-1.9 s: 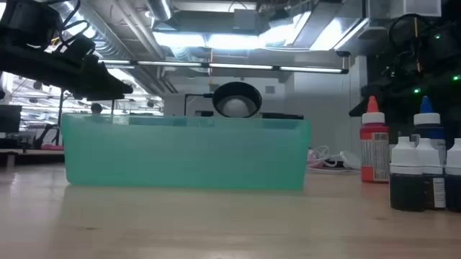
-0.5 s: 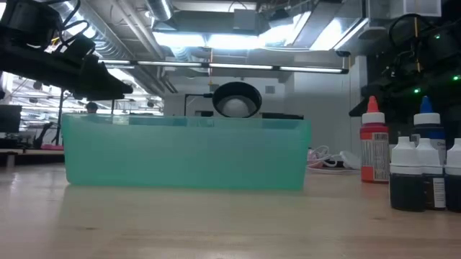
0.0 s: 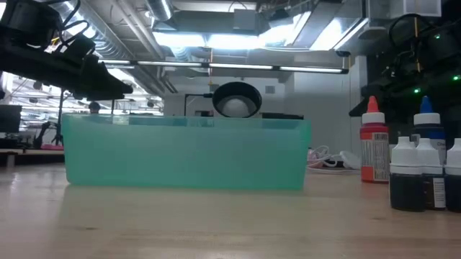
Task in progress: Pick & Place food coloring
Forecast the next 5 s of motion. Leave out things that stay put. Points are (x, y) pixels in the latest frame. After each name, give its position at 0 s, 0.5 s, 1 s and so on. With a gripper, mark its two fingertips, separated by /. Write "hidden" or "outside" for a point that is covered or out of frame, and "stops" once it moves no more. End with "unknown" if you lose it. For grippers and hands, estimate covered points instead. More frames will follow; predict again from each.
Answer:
robot's right gripper: (347, 116)/(369, 121) (347, 116)/(369, 121) (347, 116)/(369, 121) (351, 116)/(374, 119) (343, 99)/(361, 104) (342, 30)/(361, 40) outside outside outside (311, 2)/(284, 18) (339, 67)/(294, 73)

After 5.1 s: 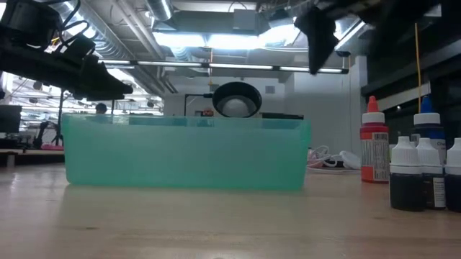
small white-capped green dye bottle: hidden hidden hidden hidden hidden hidden hidden (365, 97) (292, 38) (249, 56) (206, 75)
robot's right gripper: (350, 84)/(300, 86) (385, 149)/(317, 136) (401, 187)/(323, 167) (417, 204)/(333, 180) (400, 199)/(344, 183) (384, 195)/(356, 187) (384, 182)/(371, 180) (356, 92)/(345, 94) (277, 40)/(273, 43) (215, 43)/(215, 46) (177, 65)/(178, 67)

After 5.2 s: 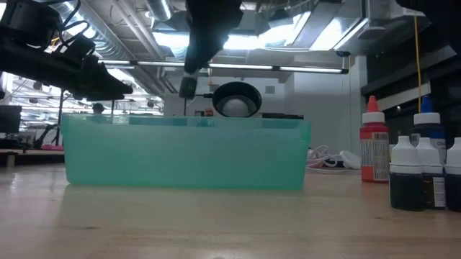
small white-capped green dye bottle: (189, 82) (159, 100) (143, 112) (141, 140) (148, 161) (149, 167) stops
robot's right gripper: (174, 82)/(175, 83) (144, 98)/(146, 98) (129, 108)/(131, 108) (127, 143)/(129, 142) (133, 154)/(135, 151) (135, 153)/(138, 150) (132, 118)/(138, 118) (160, 92)/(181, 99) (239, 63)/(253, 77) (366, 80)/(350, 96) outside/(412, 154)

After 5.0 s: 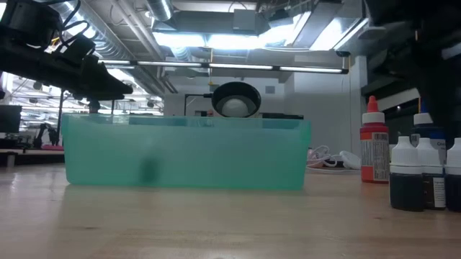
small white-capped blue dye bottle: hidden hidden hidden hidden hidden hidden (399, 80) (298, 60) (216, 87) (179, 126) (169, 149)
robot's right gripper: outside/(412, 154) outside/(432, 186) outside/(455, 202) outside outside outside/(452, 157) (378, 79)/(370, 81) (281, 60)/(279, 63) (191, 80)/(193, 82) (163, 126)/(165, 126) (157, 155)/(158, 154)

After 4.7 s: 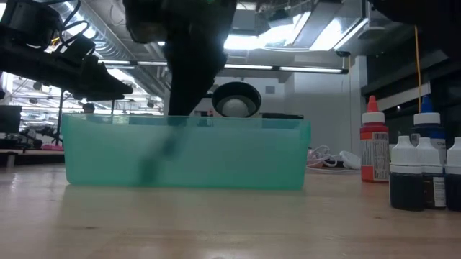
small white-capped blue dye bottle: (172, 141) (167, 154) (162, 164) (159, 167) stops
robot's right gripper: (157, 135)/(159, 134) (153, 155)/(155, 154) (149, 154)/(153, 152) (160, 146)/(164, 144) (172, 107)/(181, 112) (255, 30)/(242, 58) outside/(392, 45) outside outside outside outside

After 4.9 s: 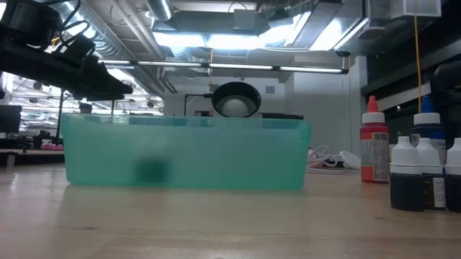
small white-capped dark dye bottle: hidden hidden hidden (405, 52) (318, 90) (231, 127) (186, 146) (180, 156) (179, 164) stops
robot's right gripper: outside outside outside (336, 41)/(325, 47) (204, 66)/(203, 69) (182, 124)/(183, 125) (169, 146)/(170, 145) (168, 158)/(169, 158) (167, 158)/(169, 157) (167, 153)/(170, 152) (182, 126)/(189, 125)

